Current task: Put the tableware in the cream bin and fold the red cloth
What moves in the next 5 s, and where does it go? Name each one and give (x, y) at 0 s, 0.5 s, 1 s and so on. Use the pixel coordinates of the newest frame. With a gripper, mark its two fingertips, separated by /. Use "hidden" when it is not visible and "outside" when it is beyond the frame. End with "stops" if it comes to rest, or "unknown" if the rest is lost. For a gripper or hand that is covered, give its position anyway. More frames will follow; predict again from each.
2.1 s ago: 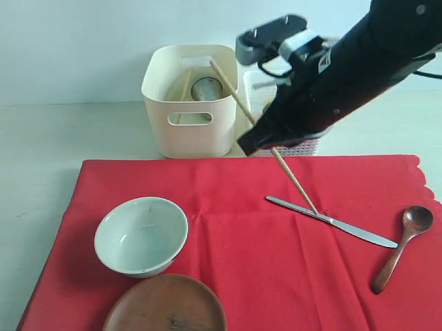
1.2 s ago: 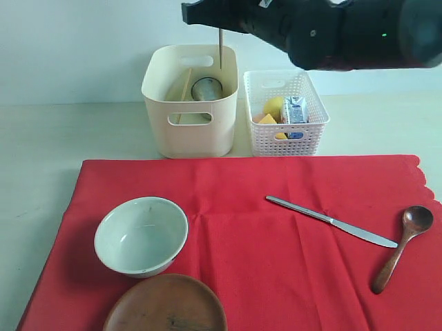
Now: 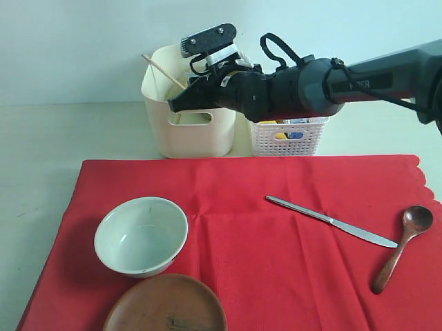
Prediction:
wooden chopstick: (181, 85) (182, 101) (183, 108) stops
metal table knife: (332, 221) (332, 221) (332, 221) (332, 221) (332, 221) (332, 221) (332, 222) (331, 223) (329, 221) (273, 143) (215, 57)
robot's right gripper: (189, 87)/(204, 81) (189, 63)/(204, 57) (243, 71)/(255, 64) (324, 155)/(334, 143) (332, 173)/(341, 162) (323, 202)/(332, 194) (308, 219)/(315, 211) (308, 221)/(314, 213) (305, 211)/(309, 207) (252, 129)/(257, 125) (200, 24)/(207, 23)

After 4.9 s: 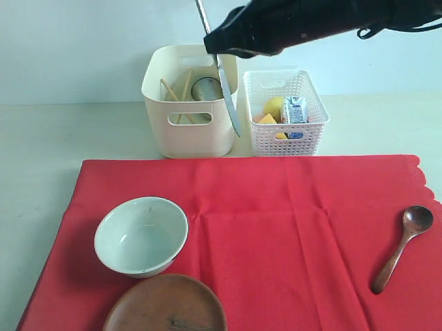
metal table knife: (220, 65) (195, 26) (203, 54) (196, 90) (192, 112) (192, 112) (192, 112) (192, 112) hidden (192, 112) (192, 112)
robot's right gripper: (206, 43)/(212, 41) (183, 1)/outside (196, 52)/(201, 49) (199, 80)/(208, 76) (198, 47)/(214, 44) (217, 60)/(235, 57) (183, 107)/(201, 102) (144, 136)/(165, 126) (154, 193)/(174, 183) (159, 222)/(178, 211) (167, 221)/(169, 219)

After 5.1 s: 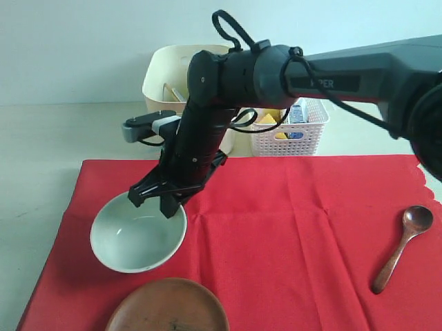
pale green bowl: (138, 232) (129, 120) (209, 37) (207, 52) (203, 88) (203, 107) stops
robot's right gripper: (166, 213)/(168, 212) (160, 102)/(163, 101) (242, 28)/(245, 28) (234, 52)/(237, 52) (226, 70)/(235, 69) (215, 54)/(242, 53) (303, 75)/(303, 75) (364, 131)/(364, 131) (396, 157)/(397, 156) (418, 163)/(418, 163) (427, 158)/(428, 158)

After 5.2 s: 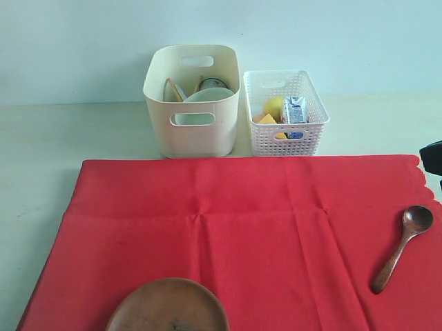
robot's right gripper: (427, 158)/(428, 158) (427, 158)/(428, 158) (427, 158)/(427, 158) (427, 158)/(427, 158) (402, 155)/(403, 155) (361, 167)/(362, 167) (312, 207)/(331, 200) (256, 246)/(273, 235) (218, 278)/(234, 261) (201, 306)/(216, 287) (202, 307)/(218, 288)

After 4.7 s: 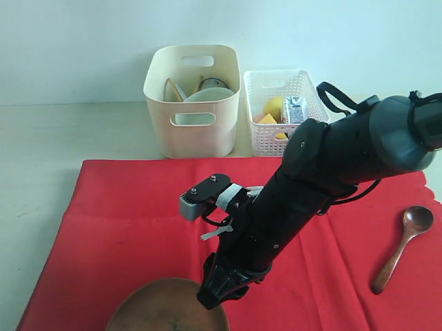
brown wooden plate: (168, 324) (168, 324) (167, 325) (163, 326) (157, 330) (158, 282) (158, 167) (187, 57) (196, 75) (199, 100) (199, 105)
robot's right gripper: (202, 307)/(217, 288) (202, 307)/(218, 288) (203, 320)/(220, 303) (197, 320)/(214, 304) (195, 322)/(201, 318) (191, 265)/(195, 261) (192, 116)/(197, 116) (226, 34)/(230, 35) (229, 62)/(232, 64) (221, 55)/(238, 61) (268, 46)/(272, 46)

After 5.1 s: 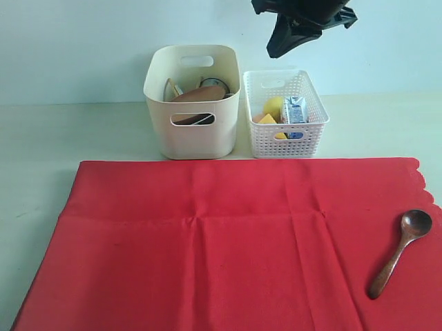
dark wooden spoon: (400, 251) (400, 251) (400, 251) (400, 251) (400, 251) (400, 251) (399, 251) (398, 250) (392, 252) (392, 252) (389, 248)
robot's right gripper: (271, 53)/(271, 53) (349, 128)/(349, 128) (388, 211)/(389, 211) (393, 246)/(393, 246) (404, 252)/(437, 244) (381, 248)/(436, 243) (375, 250)/(427, 257) (375, 249)/(405, 255) (386, 252)/(394, 253) (386, 253)/(394, 254) (381, 252)/(390, 252)

